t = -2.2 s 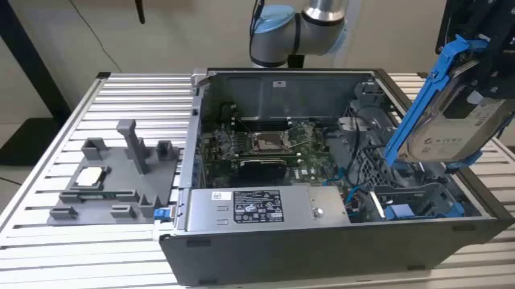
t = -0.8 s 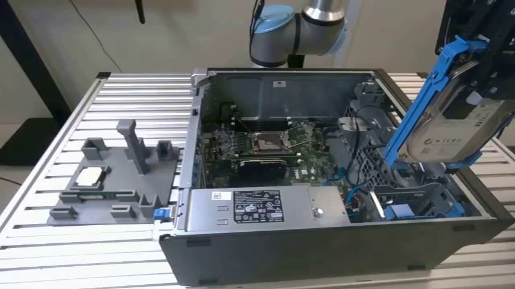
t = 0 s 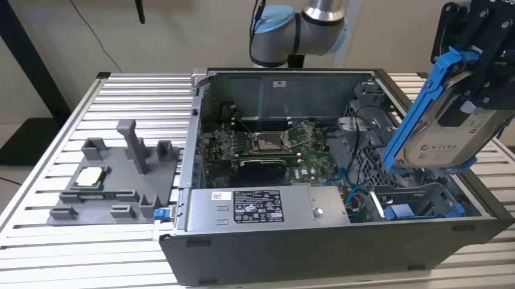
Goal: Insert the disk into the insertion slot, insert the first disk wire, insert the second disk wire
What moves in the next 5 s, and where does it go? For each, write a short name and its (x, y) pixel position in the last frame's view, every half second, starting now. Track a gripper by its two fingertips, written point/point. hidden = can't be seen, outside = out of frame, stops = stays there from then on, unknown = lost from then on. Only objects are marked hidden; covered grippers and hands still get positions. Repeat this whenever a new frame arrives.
hard disk in blue caddy: (456, 118) (455, 120) (454, 121) (453, 123) (452, 125) (450, 129) (449, 132) (448, 135) (447, 138) (446, 141) (444, 144)
gripper: (435, 110)/(447, 123) (433, 112)/(445, 125) (433, 113)/(445, 126) (432, 114)/(444, 127) (431, 116)/(443, 129) (430, 119)/(441, 132) (429, 123)/(441, 136) (429, 127)/(440, 140) (427, 130)/(438, 143) (426, 133)/(437, 146) (426, 135)/(436, 148)

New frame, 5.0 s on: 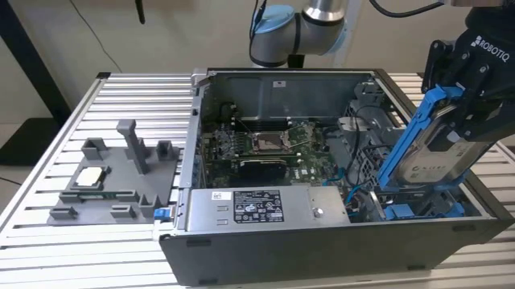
hard disk in blue caddy: (444, 144) (444, 144) (444, 145) (443, 147) (442, 151) (440, 156) (439, 159) (437, 162) (435, 166) (432, 170) (429, 174)
gripper: (426, 135)/(436, 148) (425, 136)/(436, 149) (425, 136)/(436, 149) (425, 138)/(436, 151) (424, 142)/(435, 155) (423, 147)/(433, 160) (422, 150)/(432, 163) (421, 152)/(431, 166) (418, 157)/(428, 170) (416, 161)/(425, 174) (413, 166)/(422, 179)

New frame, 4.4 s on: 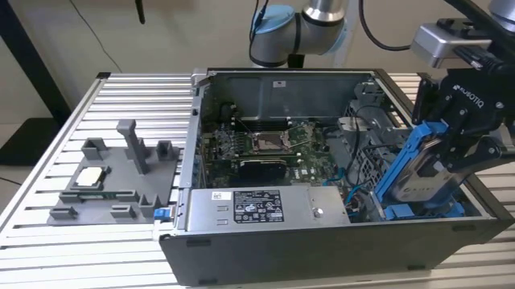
hard disk in blue caddy: (433, 169) (430, 173) (428, 176) (428, 176) (409, 206) (401, 218) stops
gripper: (416, 160)/(426, 174) (414, 165)/(423, 178) (412, 167)/(421, 180) (412, 167)/(421, 180) (411, 164)/(423, 182) (413, 161)/(425, 179) (414, 158)/(427, 176) (412, 157)/(424, 174) (407, 152)/(419, 170) (402, 144)/(413, 161) (398, 138)/(407, 156)

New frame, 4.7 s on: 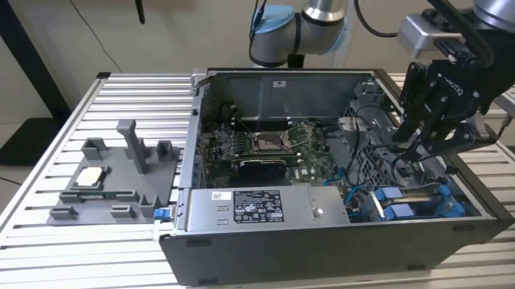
gripper: (400, 141)/(410, 158) (397, 138)/(406, 155) (398, 137)/(407, 155) (398, 137)/(407, 155) (398, 138)/(405, 153) (399, 142)/(402, 149) (400, 145)/(403, 150) (403, 149)/(405, 154) (403, 149)/(405, 154) (403, 150)/(405, 155) (405, 154)/(408, 159)

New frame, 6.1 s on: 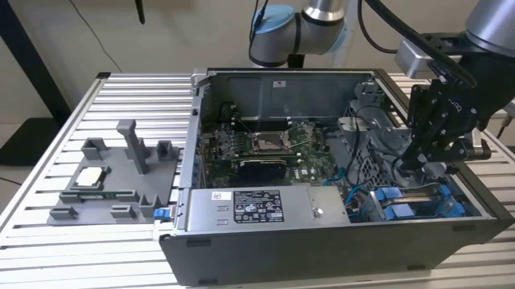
gripper: (410, 161)/(413, 166) (410, 161)/(413, 166) (410, 161)/(413, 166) (411, 163)/(414, 167) (412, 164)/(415, 169) (413, 166)/(416, 171) (414, 167)/(417, 172) (415, 169)/(418, 174) (418, 172)/(421, 177) (422, 175)/(425, 180) (426, 178)/(429, 182)

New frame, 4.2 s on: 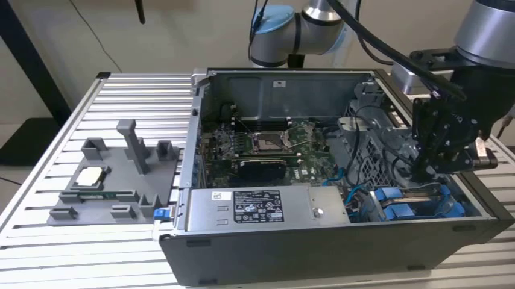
gripper: (419, 173)/(423, 178) (424, 176)/(427, 181) (426, 178)/(429, 183) stops

